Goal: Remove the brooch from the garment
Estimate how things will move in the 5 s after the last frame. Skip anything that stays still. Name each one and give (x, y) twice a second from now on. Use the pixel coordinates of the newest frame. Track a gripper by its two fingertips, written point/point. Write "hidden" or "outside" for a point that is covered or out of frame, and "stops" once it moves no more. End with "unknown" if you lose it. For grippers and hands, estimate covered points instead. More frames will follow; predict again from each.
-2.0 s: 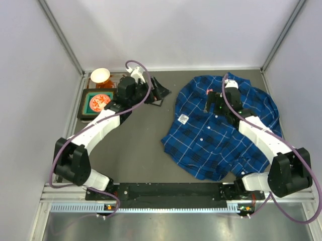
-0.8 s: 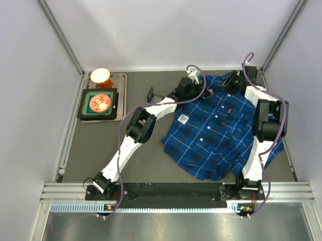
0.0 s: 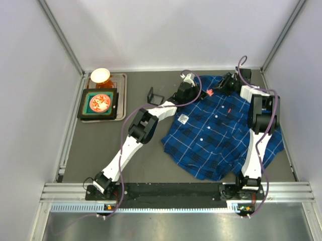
red and gold leaf brooch: (210, 92) (210, 92) (210, 92) (208, 90) (206, 88) stops
robot's left gripper: (206, 94)/(207, 93) (206, 94)/(207, 93) (206, 93)/(207, 93) (204, 93)/(207, 92) (200, 88)/(207, 88) (202, 88)/(206, 88) (202, 88)/(206, 88) stops
robot's right gripper: (213, 88)/(216, 90) (211, 89)/(215, 92) (209, 90)/(212, 93) (206, 88)/(209, 91) (204, 85)/(206, 88) (203, 84)/(205, 87) (203, 84)/(205, 87) (203, 85)/(206, 88) (205, 88)/(208, 91) (207, 85)/(208, 86) (206, 84)/(206, 85)

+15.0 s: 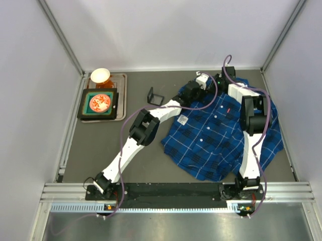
red and gold leaf brooch: (207, 91) (207, 92) (208, 93) (208, 94) (208, 94) (206, 94) (205, 93) (204, 91) (203, 89) (202, 86) (203, 80)
robot's left gripper: (205, 93)/(205, 93) (203, 94)/(207, 96) (194, 93)/(196, 93) (196, 96)/(198, 96) (196, 96)/(198, 96) (196, 96)/(198, 96) (196, 97)/(198, 97) (196, 97)/(197, 97) (195, 99)/(196, 98) (195, 98)/(196, 98) (193, 100)/(197, 100)
robot's right gripper: (204, 90)/(206, 91) (205, 89)/(206, 90) (204, 89)/(208, 92) (207, 90)/(210, 92) (207, 92)/(209, 93) (207, 94)/(208, 94) (206, 92)/(208, 92) (205, 89)/(205, 89) (204, 86)/(204, 86) (203, 85)/(203, 85) (204, 76)/(204, 76)

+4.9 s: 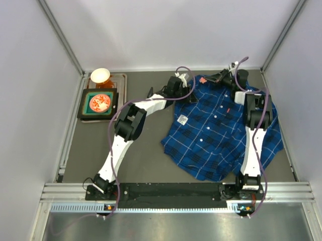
red and gold leaf brooch: (203, 80) (202, 81) (190, 95) (181, 103) (176, 107) (174, 108) (173, 107) (174, 106) (177, 104) (179, 103) (180, 111)
robot's left gripper: (194, 100)/(197, 100) (191, 93)/(196, 92) (180, 99)/(183, 96) (168, 103)/(173, 92) (170, 109)/(174, 101) (170, 109)/(172, 105) (170, 108)/(171, 106) (172, 106)/(173, 104) (173, 103)/(173, 103) (175, 101)/(175, 101) (177, 107)/(177, 107)
robot's right gripper: (204, 78)/(204, 78) (202, 79)/(202, 79) (189, 93)/(189, 93) (181, 105)/(181, 105) (177, 109)/(177, 109) (174, 111)/(174, 111) (173, 111)/(173, 111) (174, 110)/(174, 110) (173, 111)/(176, 105) (184, 107)/(196, 98) (185, 109)/(193, 108)

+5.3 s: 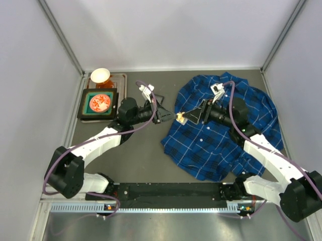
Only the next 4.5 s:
red and gold leaf brooch: (180, 117) (180, 119) (180, 122) (180, 126) (180, 130) (179, 131) (178, 130) (178, 126) stops
robot's left gripper: (177, 115)/(177, 115) (177, 119)/(177, 119) (177, 120)/(177, 120) (172, 126)/(176, 127) (176, 129)/(178, 130) (178, 130)/(178, 130) (178, 128)/(178, 128) (176, 124)/(176, 124) stops
robot's right gripper: (182, 114)/(188, 112) (182, 116)/(183, 115) (180, 117)/(180, 117) (180, 122)/(180, 122) (179, 127)/(179, 127) (177, 129)/(177, 129) (184, 121)/(186, 121) (181, 131)/(182, 130) (181, 127)/(181, 127) (184, 129)/(184, 128)

